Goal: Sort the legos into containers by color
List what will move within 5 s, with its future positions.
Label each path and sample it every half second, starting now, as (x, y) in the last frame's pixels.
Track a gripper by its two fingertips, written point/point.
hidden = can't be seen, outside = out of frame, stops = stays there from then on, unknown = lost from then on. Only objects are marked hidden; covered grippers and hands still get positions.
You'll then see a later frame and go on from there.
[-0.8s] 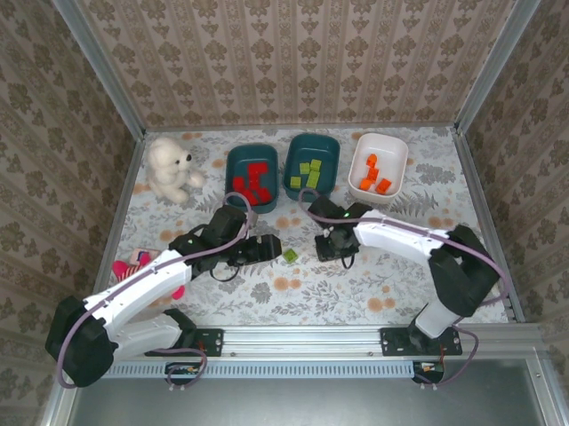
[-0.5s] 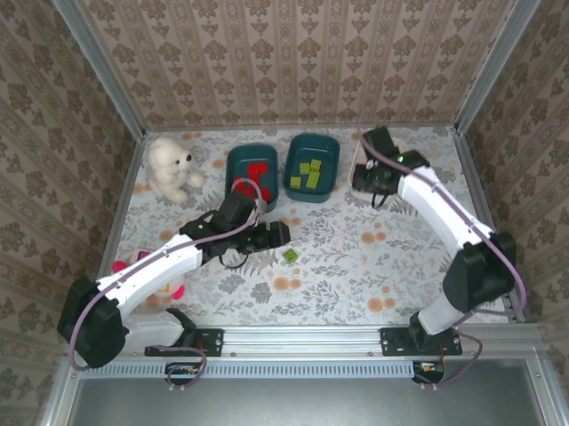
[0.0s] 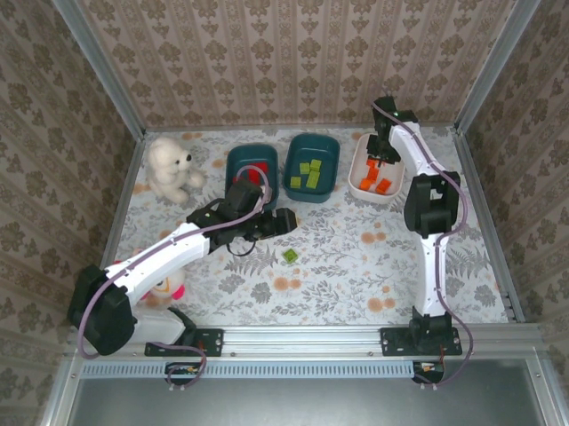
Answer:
green lego brick: (290, 256) (290, 256) (290, 256) (290, 256) hidden hidden hidden hidden hidden (327, 185) (327, 185)
robot's left gripper: (272, 229)/(294, 223) (268, 227)/(290, 220) (259, 225)/(282, 217) (215, 255)/(238, 244) (206, 269)/(228, 255) (208, 266)/(229, 254) (227, 253)/(247, 241) (239, 232)/(259, 221) (239, 231)/(259, 219) (238, 231)/(258, 219) (219, 231)/(239, 219)
robot's right gripper: (377, 159)/(385, 161) (380, 166)/(390, 168) (359, 145)/(377, 147) (288, 250)/(309, 238) (285, 268)/(303, 256) (286, 260)/(295, 254) (292, 200)/(301, 197) (315, 179)/(324, 178) (319, 182)/(328, 180) (313, 175)/(330, 171) (314, 146)/(339, 143)

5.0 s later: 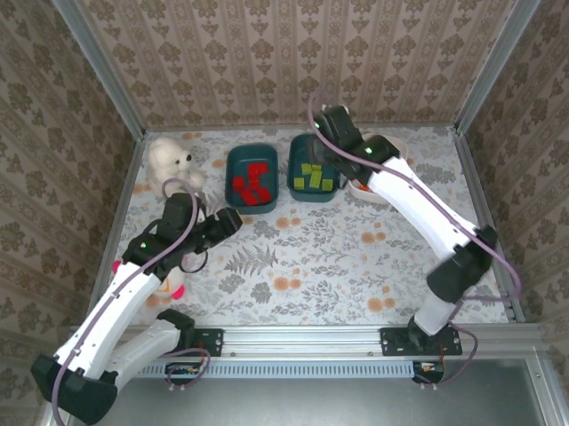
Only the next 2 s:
robot's left gripper: (217, 232)/(237, 220) (186, 246)/(214, 228) (144, 238)/(179, 227) (152, 221)/(183, 214) (165, 208)/(196, 204)
robot's right gripper: (315, 147)/(341, 145) (352, 194)/(390, 193) (403, 221)/(440, 228) (399, 211)/(432, 216) (392, 194)/(423, 199)

